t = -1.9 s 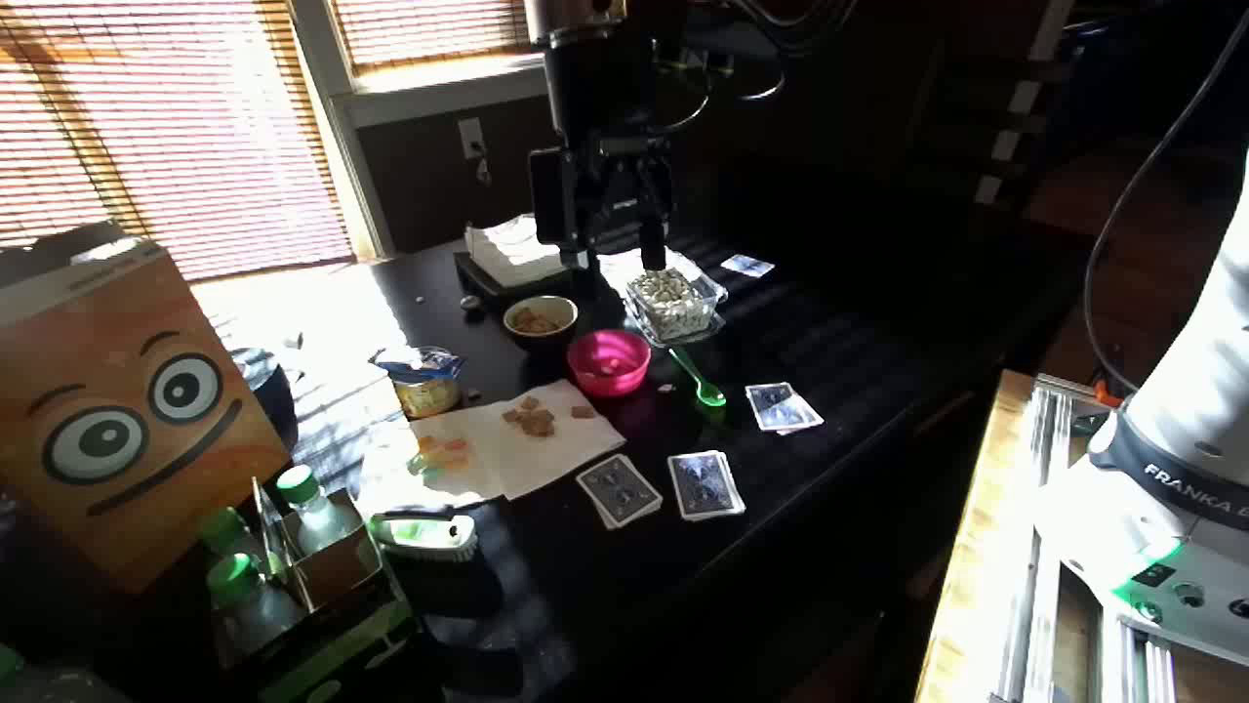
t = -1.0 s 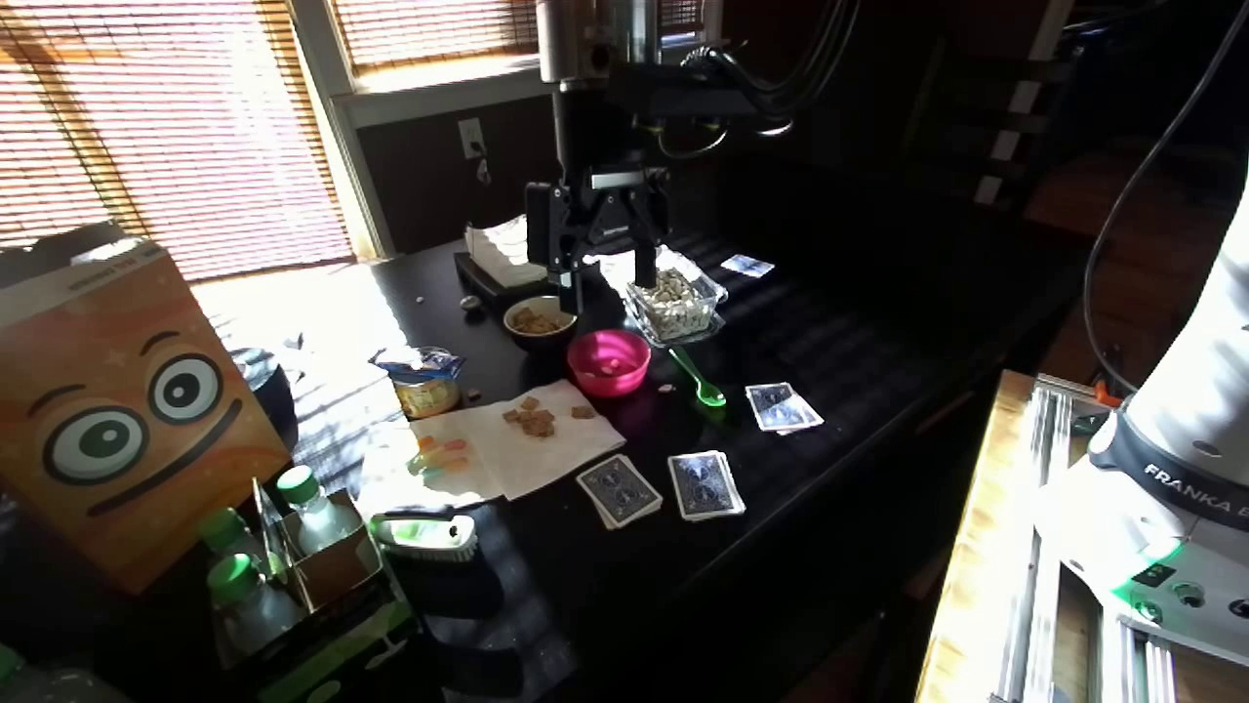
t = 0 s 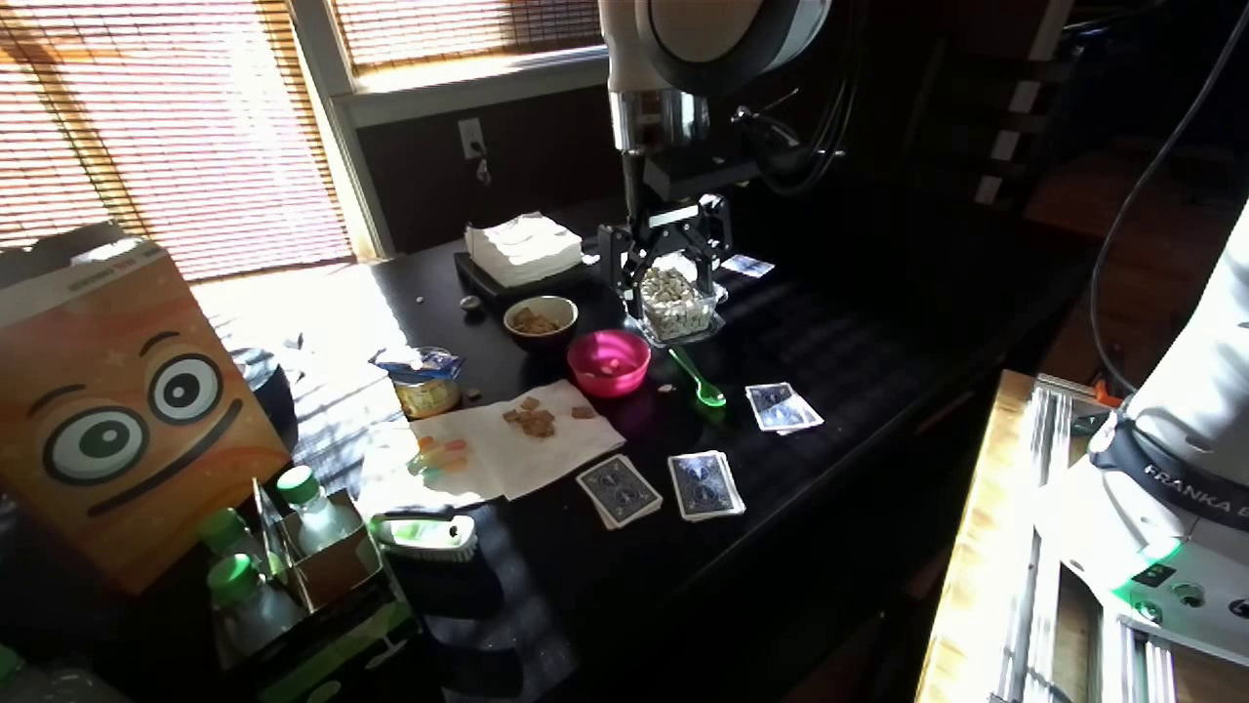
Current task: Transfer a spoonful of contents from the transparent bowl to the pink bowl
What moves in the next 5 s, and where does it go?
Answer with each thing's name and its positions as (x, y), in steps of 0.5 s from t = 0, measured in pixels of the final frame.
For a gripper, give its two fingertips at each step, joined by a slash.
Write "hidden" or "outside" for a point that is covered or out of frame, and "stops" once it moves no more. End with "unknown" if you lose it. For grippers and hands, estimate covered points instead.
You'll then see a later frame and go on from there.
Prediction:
green plastic spoon: (699, 379) (699, 379) (699, 379) (699, 379) (699, 379) (699, 379) (699, 379) (699, 379) (700, 379) (701, 378) (714, 354)
gripper: (701, 289)/(637, 313) (712, 301)/(648, 324) (719, 320)/(660, 339) (720, 332)/(664, 348) (726, 344)/(672, 359) (727, 356)/(674, 371) (719, 366)/(681, 374) (720, 357)/(665, 368) (707, 371)/(679, 377) (698, 371)/(687, 373) (712, 361)/(701, 364)

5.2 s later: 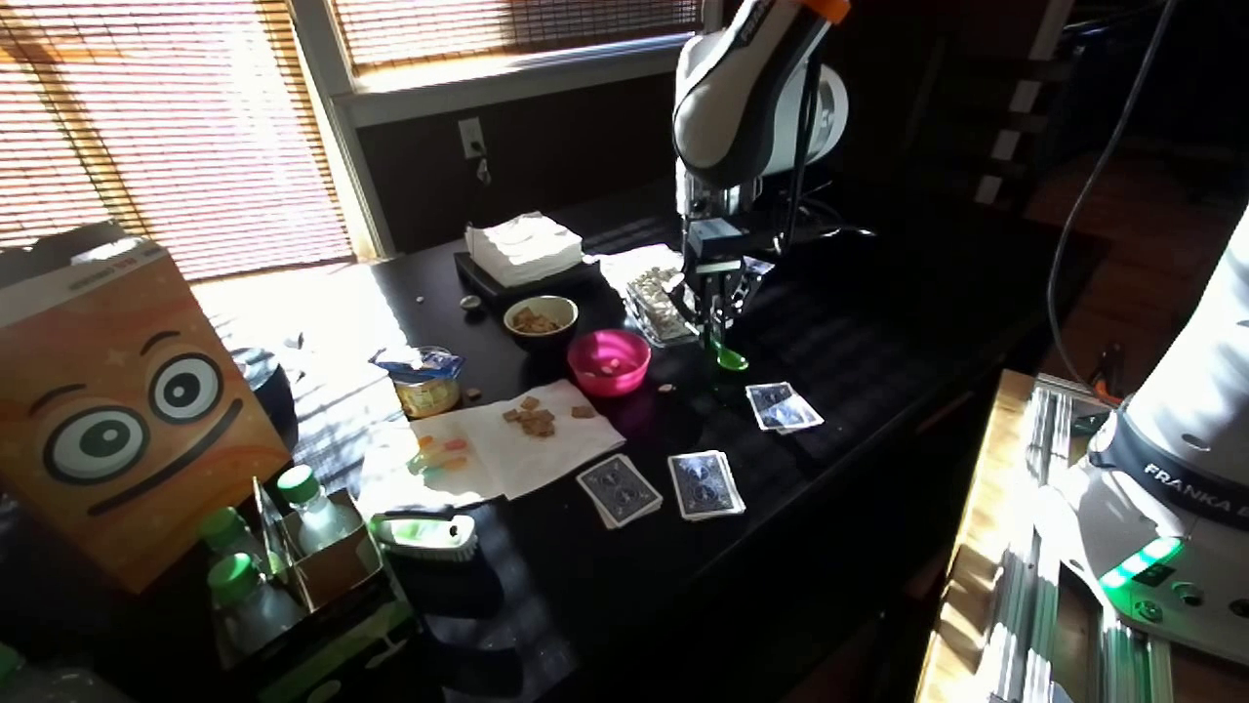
green plastic spoon: (722, 340) (711, 283) (698, 264) (688, 257) (682, 251) (697, 246) (689, 256) (686, 259) (683, 266) hidden hidden
gripper: (717, 343)/(705, 346) (707, 281)/(695, 281) (700, 269)/(688, 267) (684, 239)/(674, 235) (681, 244)/(672, 240) (703, 240)/(694, 237) (691, 243)/(682, 241) (692, 245)/(683, 243) (687, 246)/(677, 244) (685, 250)/(676, 248) (685, 261)/(676, 259)

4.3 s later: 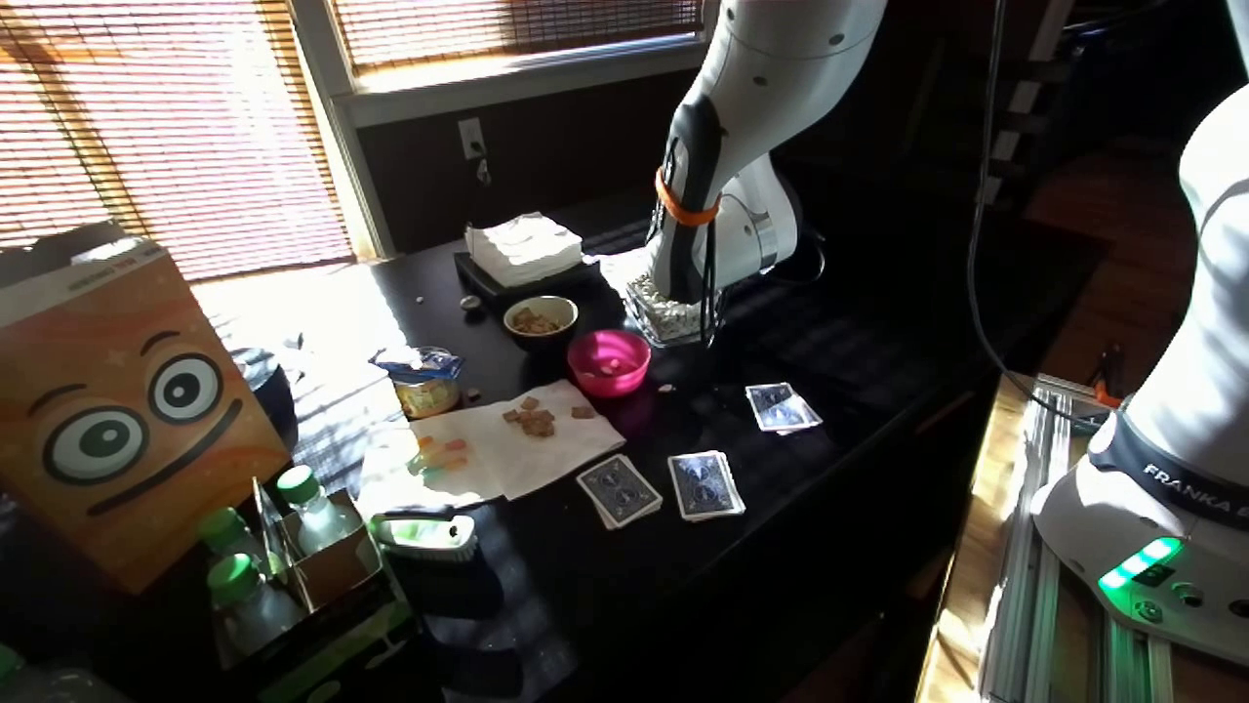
gripper: (685, 248)/(676, 246) (684, 257)/(675, 255) (684, 264)/(675, 262) (684, 252)/(675, 250) (687, 240)/(677, 238) (692, 244)/(683, 241) (687, 249)/(677, 247) (684, 256)/(675, 255) (684, 257)/(675, 256) (680, 267)/(671, 266) (678, 273)/(669, 271)

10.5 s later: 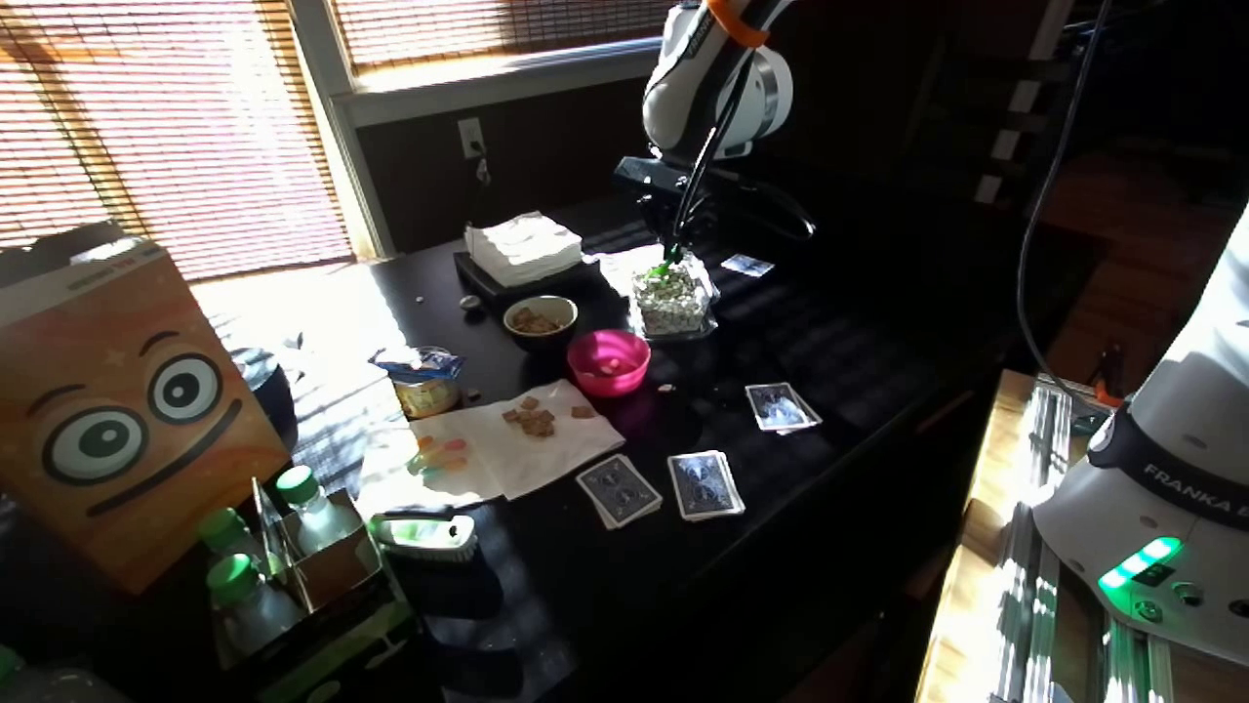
green plastic spoon: (671, 256) (661, 248) (654, 236) (646, 226) (616, 224) (585, 232) (587, 230) (589, 234) (583, 236) (575, 234) (572, 228)
gripper: (677, 260)/(667, 257) (669, 256)/(659, 253) (661, 240)/(651, 237) (656, 231)/(646, 228) (622, 228)/(611, 224) (584, 237)/(573, 231) (589, 233)/(578, 227) (592, 242)/(582, 236) (586, 238)/(577, 232) (578, 237)/(569, 230) (573, 231)/(565, 224)

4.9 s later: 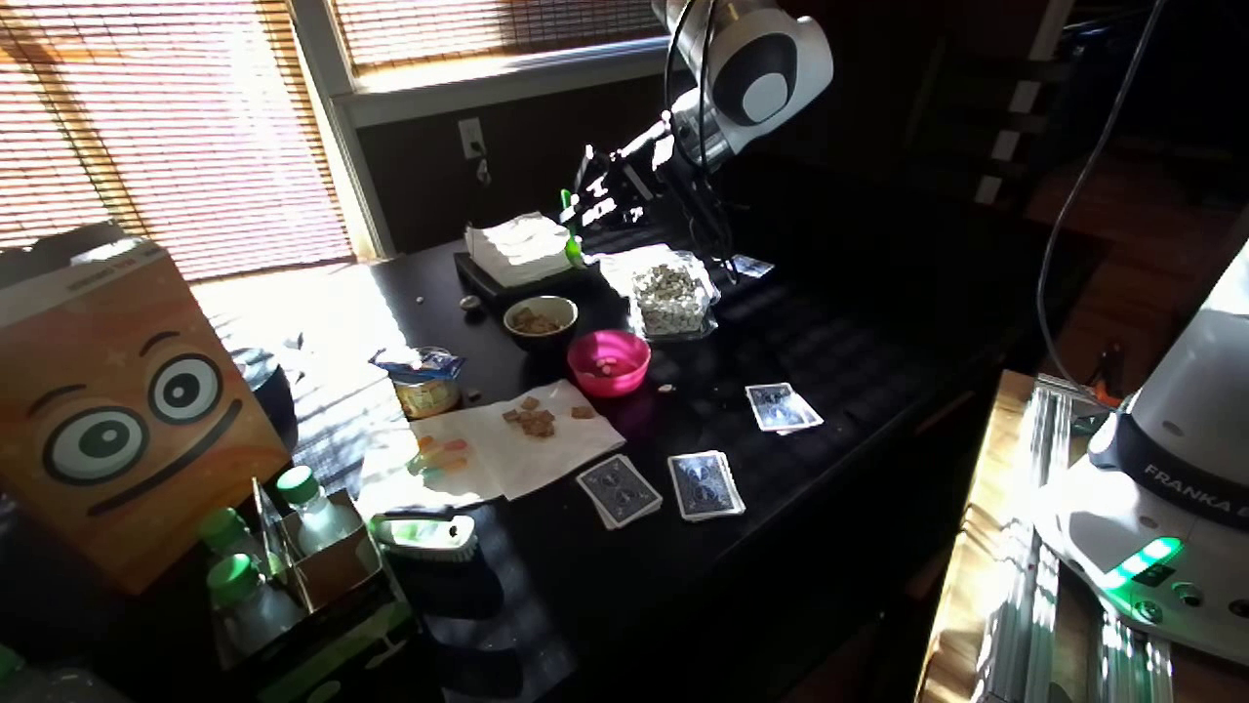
green plastic spoon: (572, 228) (576, 226) (580, 225) (599, 225) (619, 226) (640, 236) (664, 252) (687, 268) (699, 269) (718, 276) (746, 287)
gripper: (573, 232)/(565, 225) (577, 229)/(569, 221) (580, 228)/(574, 220) (590, 229)/(583, 222) (622, 214)/(613, 210) (649, 255)/(639, 253) (683, 282)/(673, 280) (695, 278)/(684, 276) (702, 273)/(691, 271) (718, 276)/(707, 274) (744, 288)/(733, 286)

